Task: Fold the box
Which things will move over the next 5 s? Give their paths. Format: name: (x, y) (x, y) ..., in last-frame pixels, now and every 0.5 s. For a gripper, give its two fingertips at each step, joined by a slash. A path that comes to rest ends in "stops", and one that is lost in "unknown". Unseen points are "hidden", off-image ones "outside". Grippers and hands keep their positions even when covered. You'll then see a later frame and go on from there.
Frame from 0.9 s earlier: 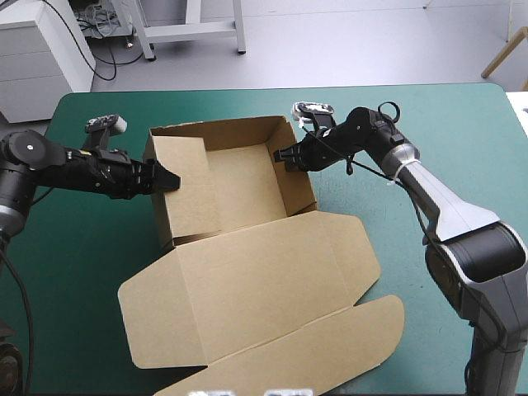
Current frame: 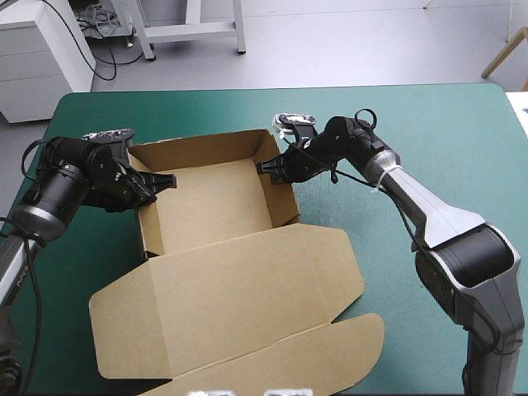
brown cardboard box: (232, 279) (247, 272) (263, 269) (276, 278) stops
left gripper: (155, 200)/(142, 203) (170, 191)/(160, 194) (187, 185)/(180, 187) (213, 189)/(206, 189) (219, 192)/(205, 190) (231, 182)/(193, 175) (220, 130)/(184, 122) (181, 129)/(147, 113) (151, 257)/(127, 230) (136, 335)/(119, 297) (132, 366)/(118, 326)
right gripper: (272, 181)/(279, 182) (298, 177)/(305, 178) (324, 178)/(331, 178) (344, 194)/(350, 194) (340, 200)/(351, 199) (331, 192)/(360, 189) (340, 159)/(370, 157) (348, 160)/(378, 158) (336, 195)/(363, 191) (332, 205)/(357, 202) (339, 205)/(347, 204)

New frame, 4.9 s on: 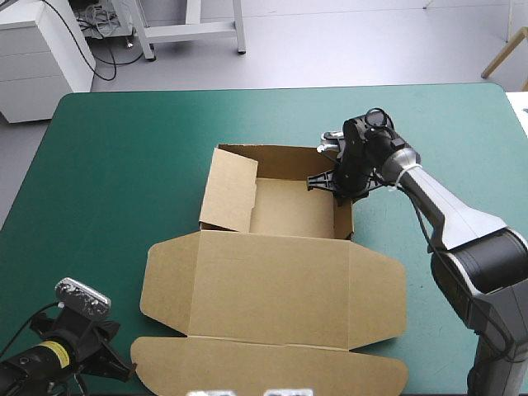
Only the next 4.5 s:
brown cardboard box: (273, 281) (284, 281) (362, 242) (423, 238) (471, 235) (475, 236) stops
right gripper: (339, 205)/(347, 205) (345, 201)/(351, 200) (417, 160)/(423, 160) outside outside outside outside (486, 267)/(509, 245) (431, 331)/(453, 298) (431, 337)/(454, 301)

